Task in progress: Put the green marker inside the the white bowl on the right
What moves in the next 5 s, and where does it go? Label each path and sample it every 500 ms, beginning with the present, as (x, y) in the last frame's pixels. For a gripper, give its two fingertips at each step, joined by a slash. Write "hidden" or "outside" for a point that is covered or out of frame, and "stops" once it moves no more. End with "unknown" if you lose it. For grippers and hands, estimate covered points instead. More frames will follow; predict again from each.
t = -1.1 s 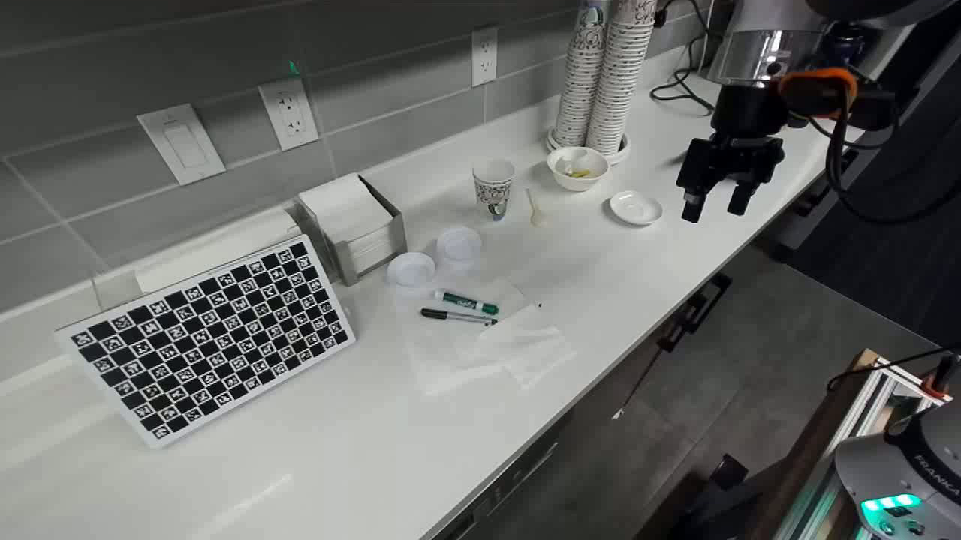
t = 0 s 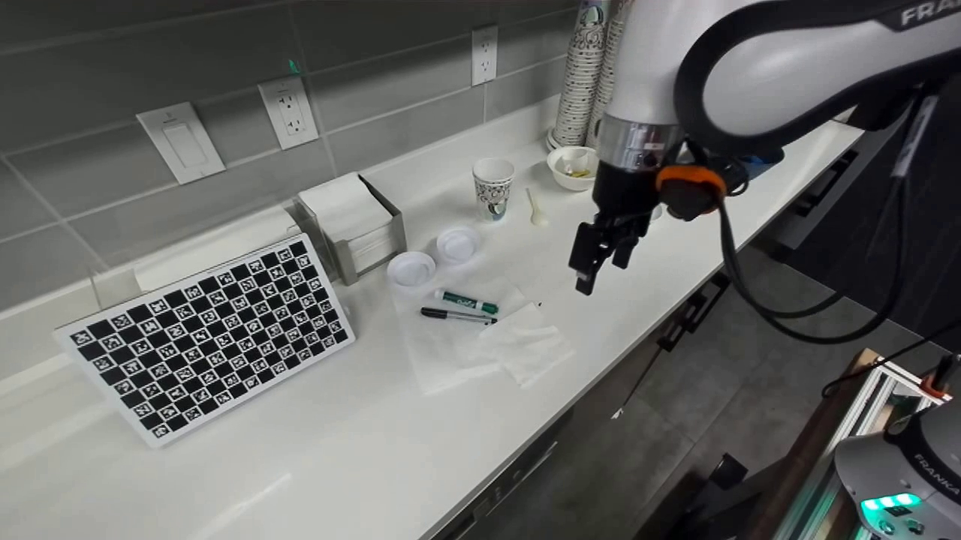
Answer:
green marker: (467, 301) (467, 301) (467, 301) (467, 301) (467, 301) (467, 301) (471, 283) (519, 205) (553, 177) (574, 145) (583, 145)
gripper: (622, 265)/(588, 288) (518, 269)/(493, 305) (484, 267)/(465, 299) (479, 271)/(463, 299) (479, 285)/(466, 307) (476, 293)/(466, 311) (468, 284)/(464, 291) (525, 198)/(518, 202) (557, 173)/(549, 177) (588, 133)/(581, 139) (598, 133)/(594, 140)

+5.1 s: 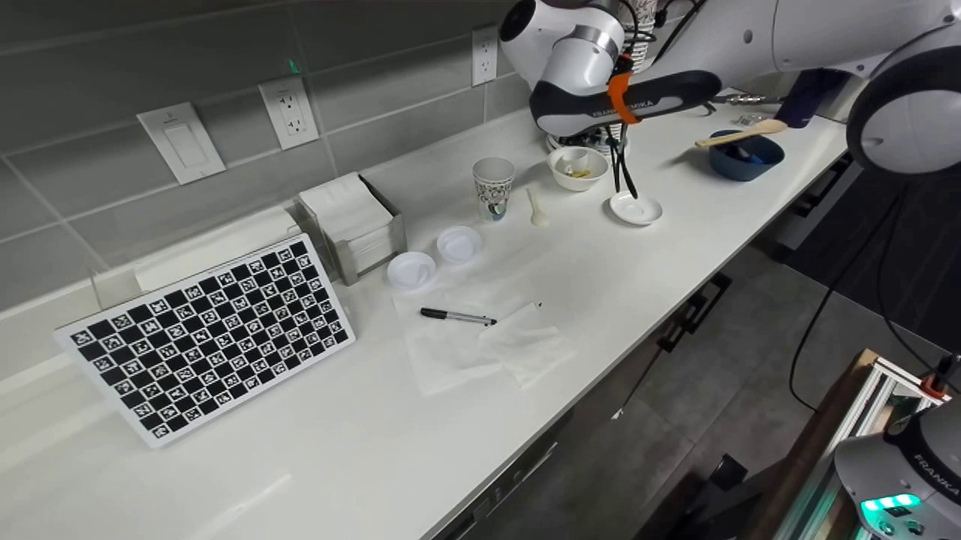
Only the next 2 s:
green marker: (584, 145) (583, 158) (581, 171) stops
gripper: (597, 131)/(593, 139) (596, 127)/(590, 141) (592, 114)/(577, 146) (585, 107)/(567, 138) (602, 156)/(578, 176)

